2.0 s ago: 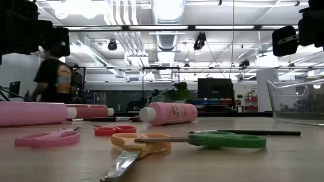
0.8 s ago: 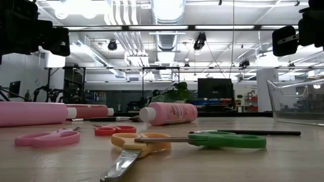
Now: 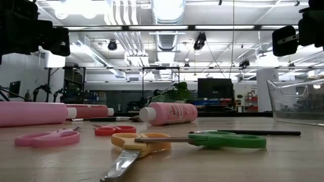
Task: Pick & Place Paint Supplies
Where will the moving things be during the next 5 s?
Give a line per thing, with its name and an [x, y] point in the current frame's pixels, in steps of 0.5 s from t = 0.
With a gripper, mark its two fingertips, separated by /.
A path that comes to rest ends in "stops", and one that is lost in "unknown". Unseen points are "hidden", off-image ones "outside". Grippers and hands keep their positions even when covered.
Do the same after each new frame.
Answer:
robot's right gripper: [306, 17]/[306, 17] [306, 17]/[306, 17] [286, 17]/[286, 17] [263, 11]/[263, 11] [237, 15]/[237, 15] [186, 16]/[186, 16] [160, 46]/[154, 48] [160, 88]/[147, 86] [151, 110]/[139, 105] [155, 120]/[142, 114] [155, 121]/[143, 114]

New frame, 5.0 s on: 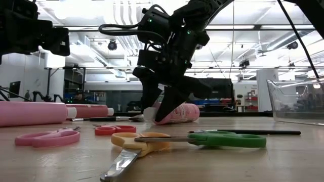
pink paint bottle with label: [173, 113] [173, 113] [185, 113] [188, 113] [189, 113] [189, 113] [192, 113] [188, 104] [188, 41] [232, 40] [254, 41]
robot's right gripper: [155, 121]/[143, 114] [156, 121]/[143, 114] [174, 119]/[162, 115] [171, 111]/[158, 106] [176, 116]/[161, 111] [179, 123]/[165, 117] [174, 122]/[167, 119] [165, 96]/[160, 93] [173, 15]/[174, 17] [219, 15]/[221, 17] [248, 5]/[249, 8]

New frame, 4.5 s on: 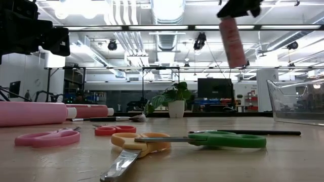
pink paint bottle with label: [232, 40] [254, 41] [277, 43] [277, 66] [279, 85] [284, 89] [288, 89] stops
robot's right gripper: [219, 15]/[221, 17] [248, 5]/[249, 8] [259, 16]/[260, 20] [259, 42]/[261, 43] [259, 56]/[262, 57] [257, 56]/[262, 57] [252, 34]/[259, 39] outside/[249, 3] outside/[202, 0] [162, 9]/[162, 15] [160, 4]/[160, 10]

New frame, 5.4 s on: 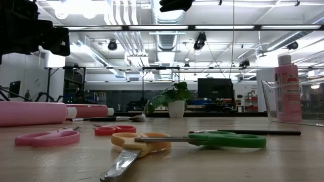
coral red paint bottle: [87, 111] [87, 111] [87, 111] [87, 111] [87, 111] [87, 111] [87, 111] [87, 111] [88, 111] [92, 108] [102, 94]
robot's left gripper: [67, 32]/[51, 26] [75, 35]/[63, 26] [85, 37]/[83, 24] [98, 62]/[102, 56] [99, 88]/[103, 85] [105, 89]/[110, 86] [101, 95]/[109, 91] [95, 105]/[103, 103] [87, 116]/[94, 114] [89, 115]/[93, 114] [105, 99]/[110, 95]

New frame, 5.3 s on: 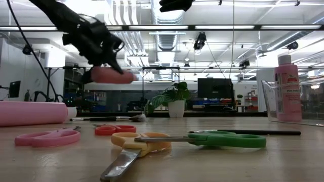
coral red paint bottle: [113, 76] [148, 52] [159, 73] [170, 94] [178, 111] stops
robot's left gripper: [117, 81]/[122, 74] [154, 56]/[159, 46] [171, 90]/[179, 81] [180, 114]/[190, 104] [176, 119]/[192, 104] [166, 105]/[187, 85] [134, 62]/[148, 43] [122, 22]/outside [120, 26]/[118, 5] [117, 36]/[115, 15] [116, 38]/[114, 18]

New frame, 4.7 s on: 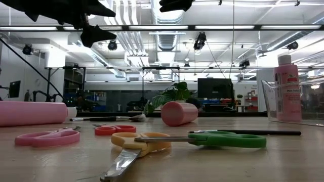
coral red paint bottle: [179, 113] [179, 113] [179, 113] [179, 113] [179, 113] [179, 113] [179, 113] [178, 99] [197, 44] [246, 12] [287, 7]
robot's left gripper: [116, 37]/[115, 16] [116, 38]/[114, 18] [115, 39]/[114, 19] [114, 43]/[113, 23] [112, 47]/[111, 27] [111, 48]/[110, 29] [110, 49]/[109, 30] [109, 51]/[108, 33] [108, 52]/[107, 34] [108, 52]/[107, 34] [106, 55]/[105, 38]
robot's right gripper: [160, 4]/[160, 10] outside/[158, 9] [154, 4]/[157, 14] [175, 37]/[165, 37] [188, 87]/[168, 84] [193, 116]/[173, 113] [189, 115]/[174, 113] [188, 110]/[176, 108] [200, 41]/[193, 43] outside/[248, 10] [278, 2]/[287, 11]

